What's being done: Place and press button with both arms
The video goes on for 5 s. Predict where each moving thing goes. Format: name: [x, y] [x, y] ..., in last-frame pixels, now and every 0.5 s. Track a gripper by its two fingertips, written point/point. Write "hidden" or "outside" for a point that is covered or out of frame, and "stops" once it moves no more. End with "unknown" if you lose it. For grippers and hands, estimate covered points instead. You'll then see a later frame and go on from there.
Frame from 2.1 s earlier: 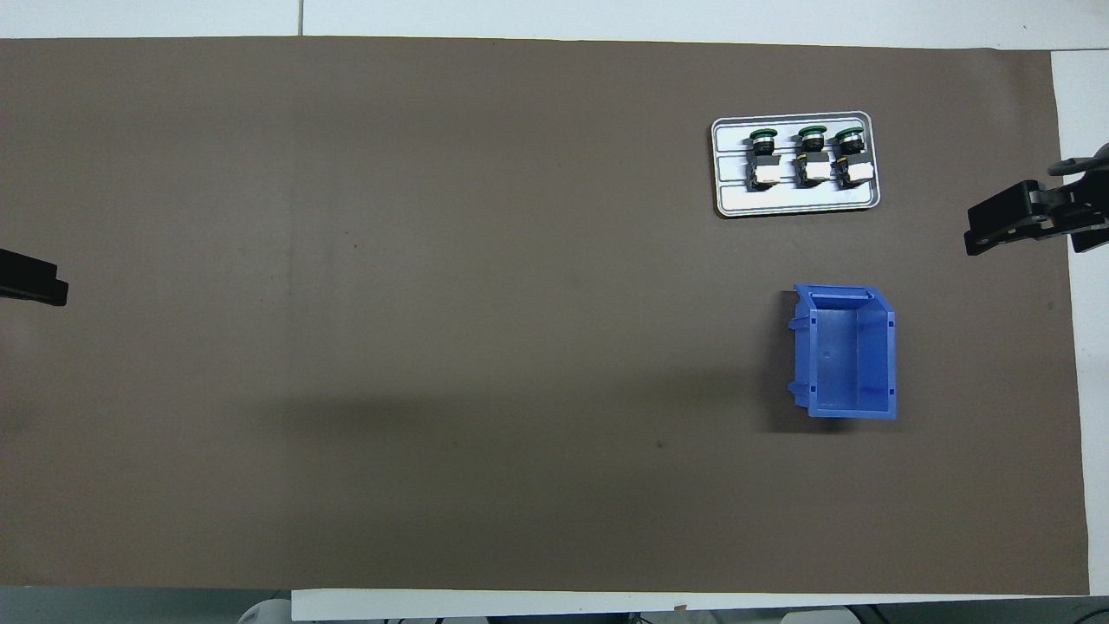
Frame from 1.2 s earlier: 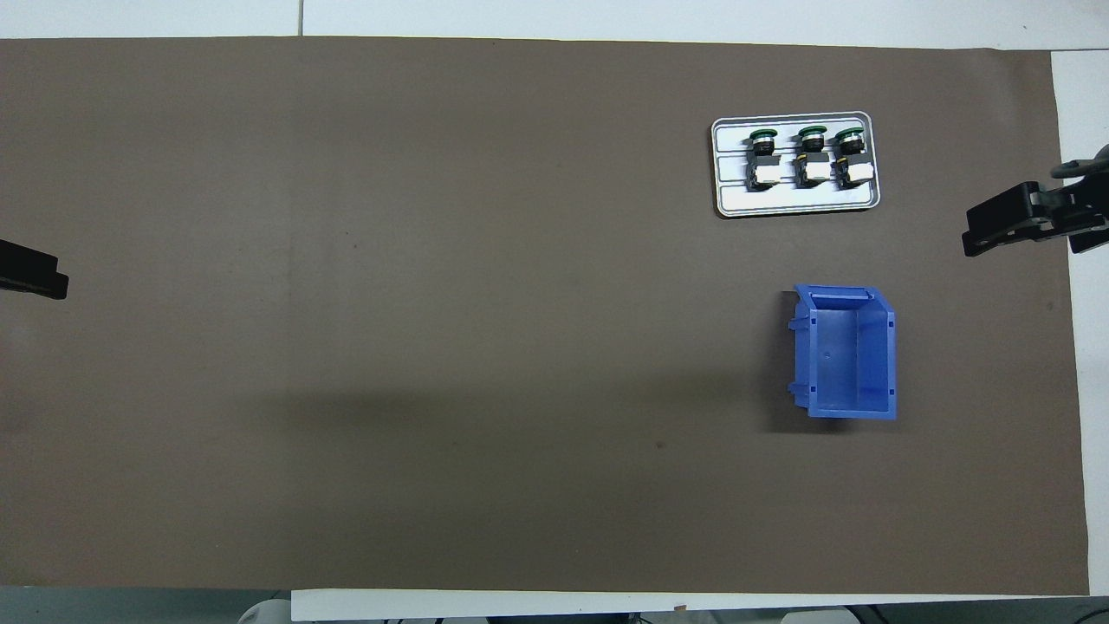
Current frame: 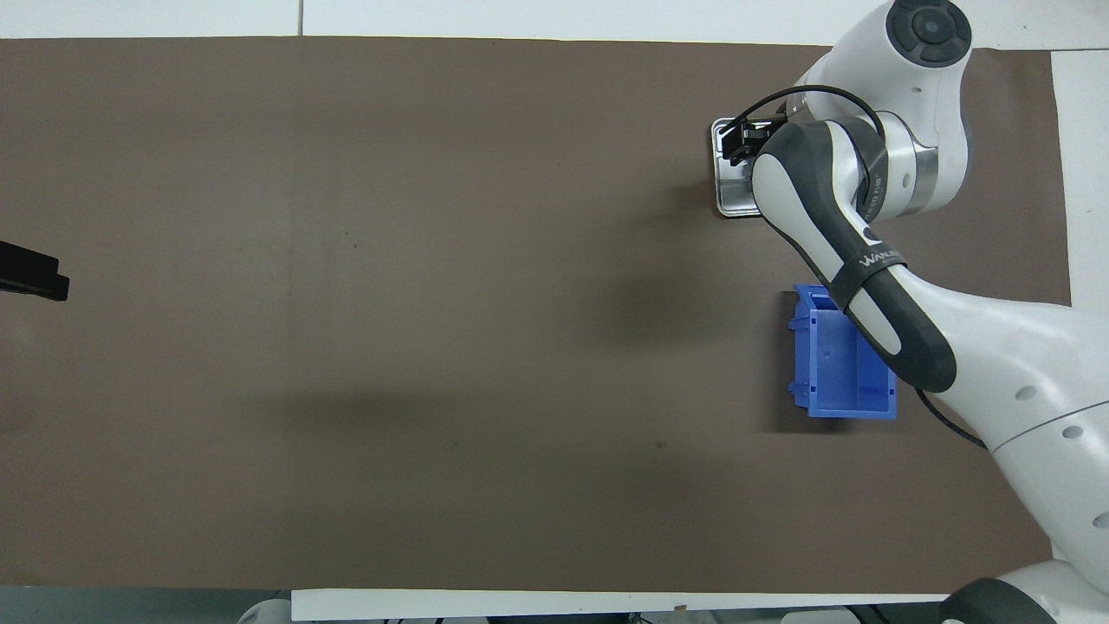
robot's left gripper: [53, 288]/outside [55, 294]/outside [54, 294]/outside [54, 294]/outside [53, 293]/outside [52, 293]/outside [52, 293]/outside [52, 293]/outside [55, 295]/outside [54, 293]/outside [125, 282]/[25, 310]
robot's right gripper: [794, 154]/[734, 158] [798, 152]/[741, 156] [786, 156]/[738, 161] [777, 163]/[750, 166] [759, 179]/[727, 180] [611, 273]/[584, 259] [525, 302]/[517, 275] [502, 310]/[499, 283] [496, 326]/[494, 285] [558, 274]/[543, 208] [759, 223]/[709, 162]

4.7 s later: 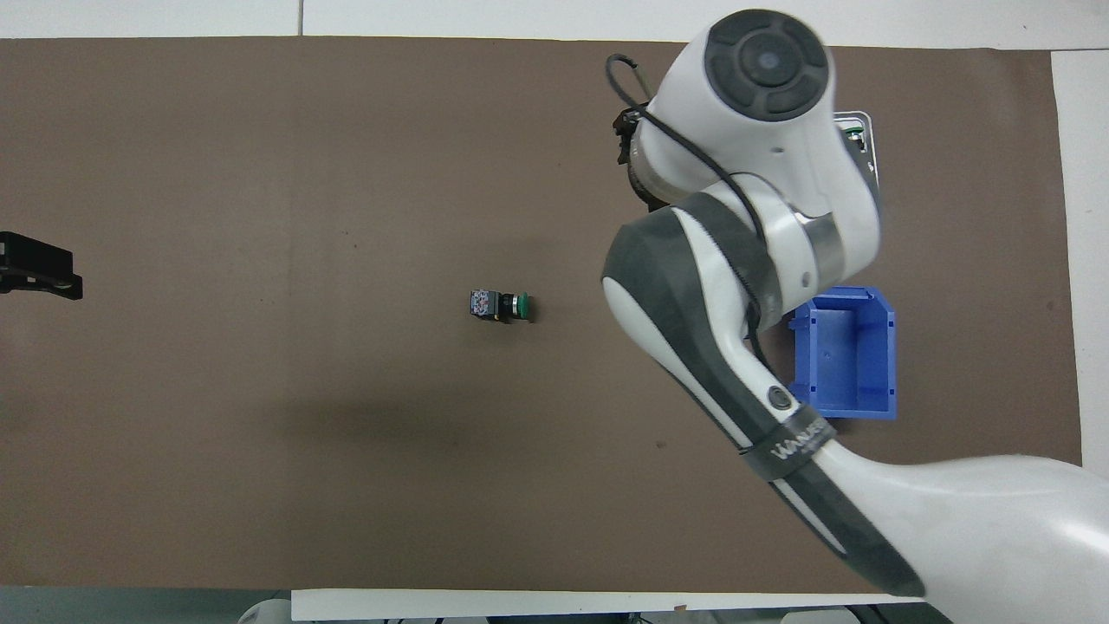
robot's left gripper: [66, 288]/outside [179, 276]/[86, 312] [274, 257]/[200, 308] [396, 237]/[360, 303] [479, 261]/[463, 324] [500, 264]/[494, 325] [511, 274]/[507, 332] [512, 281]/[509, 327] [514, 296]/[513, 316] [506, 274]/[504, 295] [490, 258]/[489, 281]
robot's right gripper: [654, 233]/[627, 164] [853, 226]/[784, 176] [1036, 255]/[935, 233] [1088, 284]/[989, 276] [1093, 288]/[991, 281] [1082, 292]/[982, 286] stops

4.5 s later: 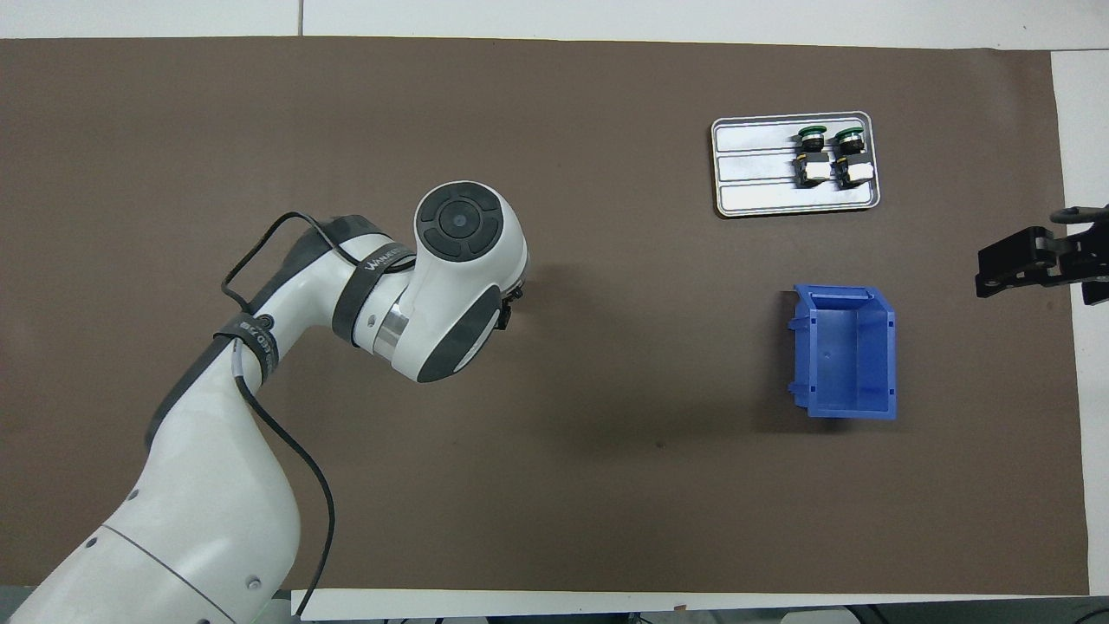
green push button: hidden hidden hidden [519, 260] [512, 260] [491, 264] [485, 272] [489, 278] [490, 280] [494, 284] [496, 288]
robot's left gripper: [504, 271]/[502, 293] [490, 258]/[489, 281] [502, 246]/[501, 269] [519, 244]/[520, 268] [511, 243]/[512, 266] [495, 249]/[497, 272] [481, 256]/[483, 279] [489, 262]/[491, 284] [491, 265]/[494, 287] [497, 271]/[499, 293] [496, 273]/[499, 295]

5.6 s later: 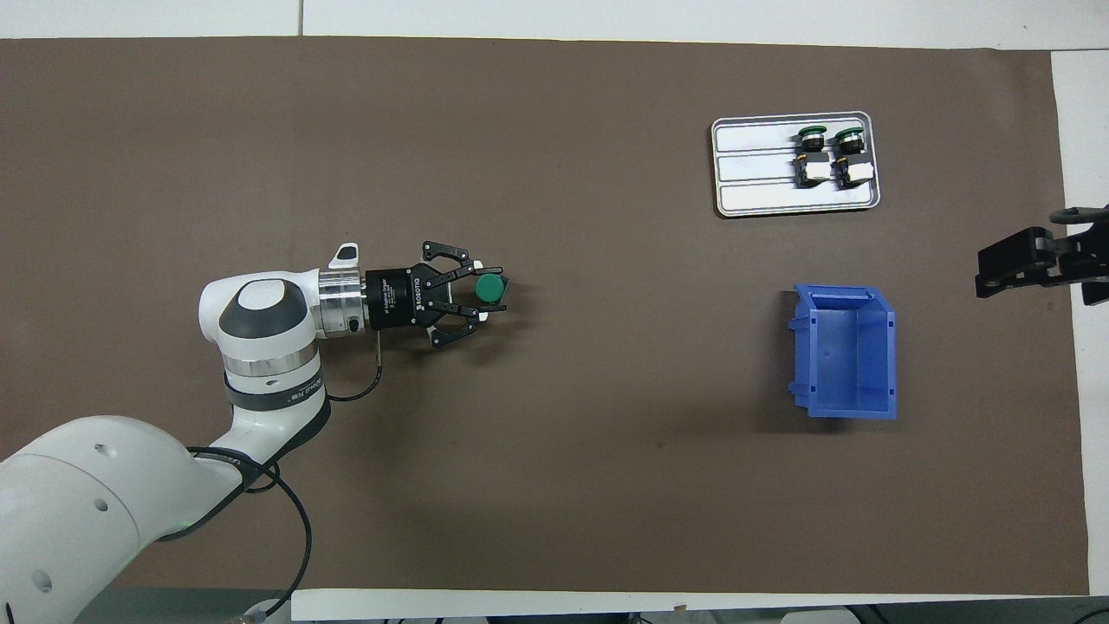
robot's left gripper: [496, 268]/[499, 302] [491, 261]/[496, 305] [483, 245]/[492, 306] [478, 232]/[488, 298] [450, 220]/[451, 291] [406, 211]/[397, 284] [386, 204]/[363, 274] [363, 209]/[323, 269] [372, 226]/[314, 267] [404, 247]/[339, 265] [468, 268]/[461, 270]

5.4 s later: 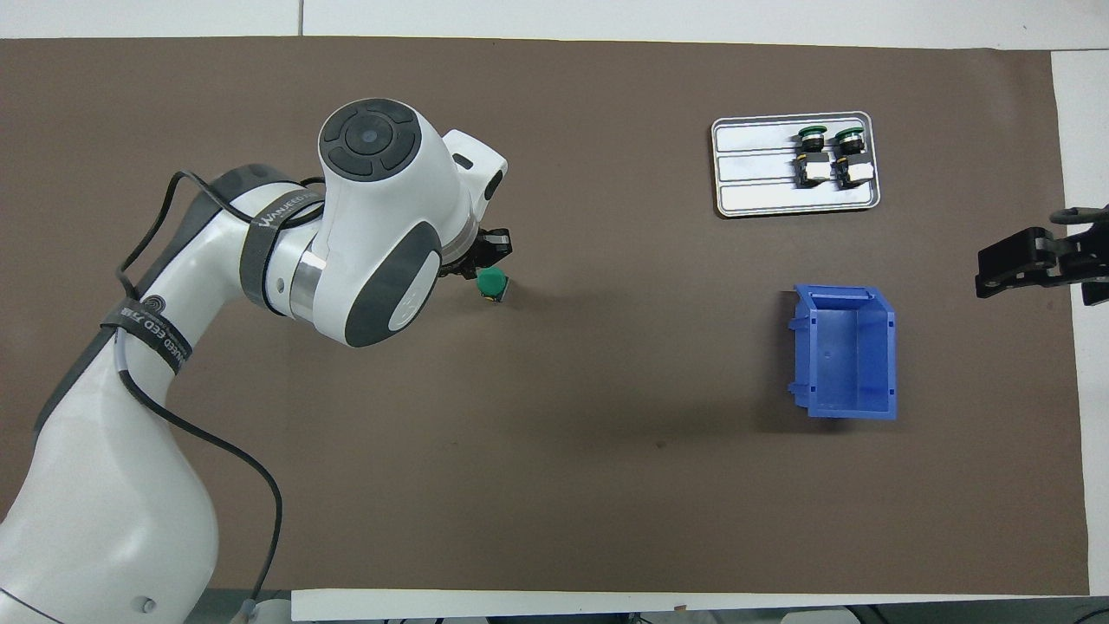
robot's left gripper: [468, 269]/[467, 269] [484, 267]/[483, 268] [490, 273]/[489, 273] [490, 274]/[489, 274] [489, 274]/[489, 275] [486, 256]/[474, 259] [423, 227]/[361, 244] [279, 225]/[203, 239] [183, 251]/[100, 260] [117, 282]/[24, 293] [85, 280]/outside
robot's right gripper: [1082, 294]/[983, 287] [1082, 294]/[983, 287] [1082, 294]/[983, 287] [1082, 294]/[983, 287] [1082, 294]/[983, 287] [1082, 294]/[983, 287] [1082, 294]/[983, 287] [1082, 294]/[983, 287] [1082, 294]/[983, 287] [1082, 294]/[982, 287] [1039, 287]/[941, 288]

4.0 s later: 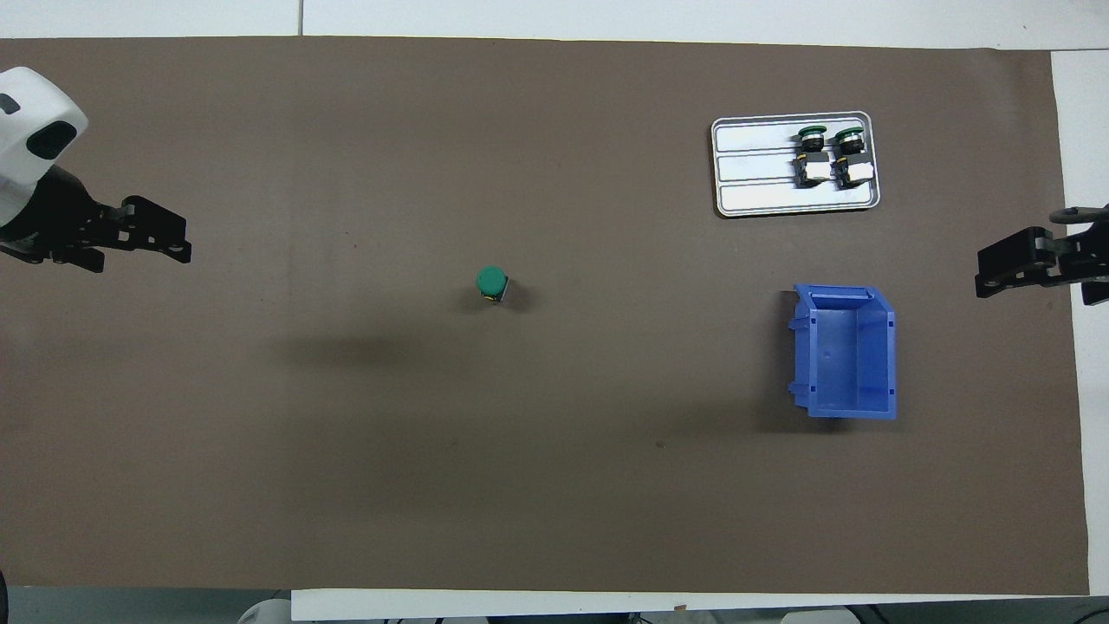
robot's left gripper: [178, 253]/[95, 263] [114, 283]/[21, 293] [83, 280]/outside [81, 286]/outside [78, 289]/outside [46, 296]/outside [4, 301]/outside [29, 300]/outside stops
robot's right gripper: [1082, 294]/[983, 287] [1082, 294]/[982, 287] [1029, 285]/[932, 288] [815, 266]/[725, 263] [544, 280]/[470, 262] [523, 268]/[457, 248] [535, 283]/[473, 271] [529, 290]/[470, 281] [517, 288]/[475, 282] [507, 283]/[483, 281] [603, 241]/[577, 242]

